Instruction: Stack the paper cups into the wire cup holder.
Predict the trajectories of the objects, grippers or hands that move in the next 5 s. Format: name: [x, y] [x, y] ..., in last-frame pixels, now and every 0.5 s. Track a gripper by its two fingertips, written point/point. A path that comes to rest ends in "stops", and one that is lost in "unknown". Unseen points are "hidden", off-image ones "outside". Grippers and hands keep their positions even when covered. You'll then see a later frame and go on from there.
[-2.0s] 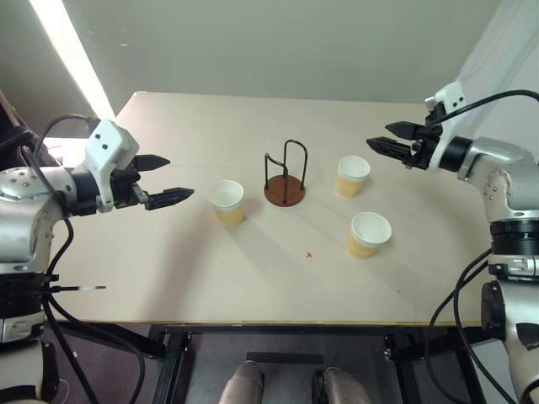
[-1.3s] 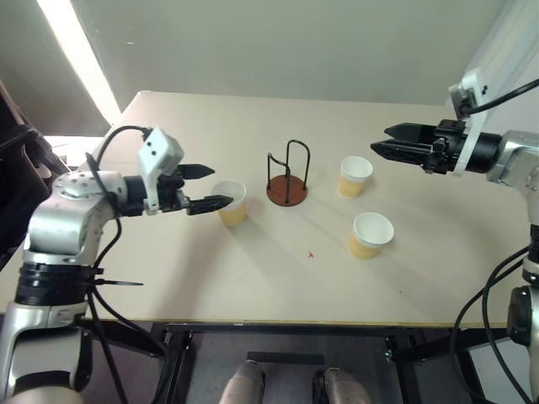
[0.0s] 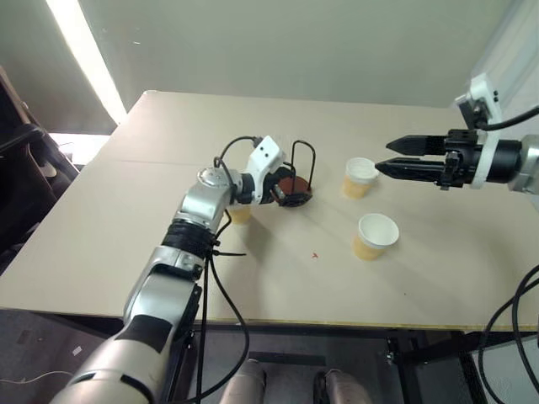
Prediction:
black wire cup holder with wooden base: [292, 177] [294, 181] [298, 187] [300, 205] [299, 233] [304, 239] [302, 238] [299, 238] [296, 238] [293, 238] [292, 239]
yellow and white paper cup: [360, 178] [360, 178] [360, 178] [360, 178] [360, 178] [360, 178] [360, 178] [357, 178] [355, 177] [351, 177] [350, 176]
yellow and white paper cup: [236, 202] [236, 202] [236, 202] [237, 204] [237, 204] [237, 204] [237, 204] [233, 205] [230, 206] [225, 208] [224, 208]
left gripper: [296, 173]/[312, 196] [306, 178]/[316, 191] [314, 181]/[318, 185] [312, 207]/[313, 210] [311, 236]/[312, 240] [310, 237]/[306, 258] [301, 241]/[291, 279] [270, 221]/[258, 261] [246, 180]/[243, 221] [226, 152]/[233, 193] [225, 153]/[233, 193]
right gripper: [386, 146]/[374, 166] [387, 147]/[376, 168] [390, 148]/[378, 169] [389, 165]/[380, 189] [392, 172]/[384, 196] [392, 175]/[383, 199] [392, 175]/[383, 200] [383, 176]/[377, 202] [367, 164]/[361, 194] [348, 153]/[341, 185] [348, 162]/[343, 184]

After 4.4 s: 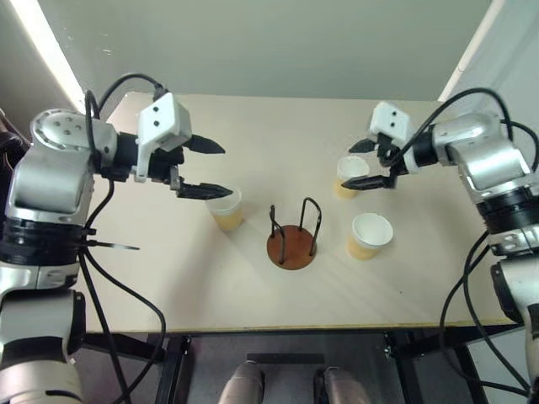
yellow and white paper cup: [351, 177] [350, 176] [349, 176] [346, 176] [317, 155] [302, 180] [297, 199] [291, 223] [290, 227] stops
left gripper: [226, 152]/[233, 193] [225, 153]/[233, 193] [225, 154]/[233, 193] [225, 154]/[232, 193] [232, 158]/[238, 196] [238, 158]/[242, 197] [238, 160]/[241, 199] [226, 167]/[228, 206] [223, 187]/[218, 225] [220, 195]/[214, 232] [221, 202]/[218, 227]
right gripper: [349, 151]/[341, 185] [348, 160]/[343, 185] [347, 170]/[345, 184] [346, 178]/[345, 183] [325, 157]/[323, 164] [312, 183]/[311, 190] [307, 192]/[307, 203] [299, 161]/[302, 194] [297, 155]/[305, 194] [303, 149]/[310, 188] [310, 152]/[318, 191]

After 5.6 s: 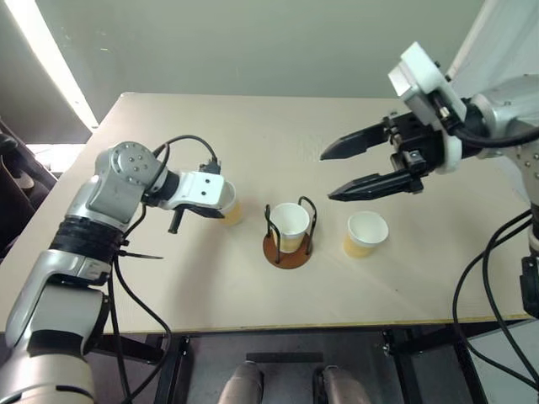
yellow and white paper cup: [222, 203] [239, 157] [268, 147] [281, 167] [291, 184] [289, 194] [286, 203] [289, 222] stops
left gripper: [223, 211]/[225, 217] [238, 169]/[241, 174] [266, 161]/[269, 166] [277, 179]/[279, 184] [285, 195]/[287, 200] [283, 205]/[283, 210] [280, 213]/[279, 218] [296, 195]/[269, 231] [290, 152]/[275, 196] [242, 161]/[234, 203] [226, 157]/[223, 199]
right gripper: [320, 158]/[328, 196] [335, 152]/[344, 193] [339, 159]/[344, 199] [344, 156]/[349, 197] [348, 156]/[351, 197] [350, 156]/[352, 197] [351, 157]/[353, 198] [354, 158]/[355, 198] [358, 199]/[359, 233] [359, 217]/[363, 247] [362, 231]/[368, 253]

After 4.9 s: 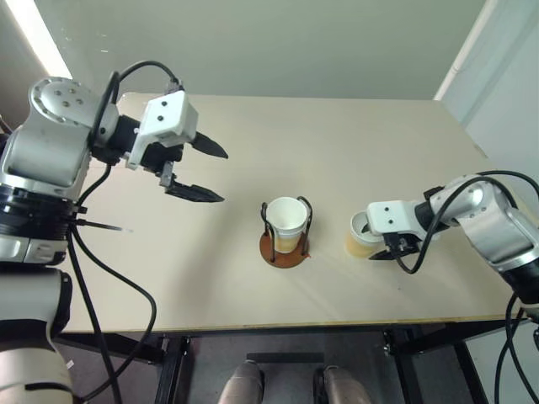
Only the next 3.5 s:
yellow and white paper cup: [367, 234] [369, 217] [313, 179] [287, 184] [292, 194] [291, 202] [287, 211] [285, 216]
left gripper: [228, 157]/[225, 199] [216, 156]/[216, 195] [221, 150]/[221, 190] [224, 144]/[223, 187] [225, 142]/[223, 186] [218, 135]/[221, 179] [208, 124]/[216, 168] [192, 116]/[209, 157]
right gripper: [361, 231]/[368, 258] [367, 227]/[365, 233] [319, 191]/[316, 200] [294, 196]/[292, 205] [298, 207]/[295, 214] [308, 192]/[304, 205] [322, 163]/[316, 188] [344, 150]/[334, 177]

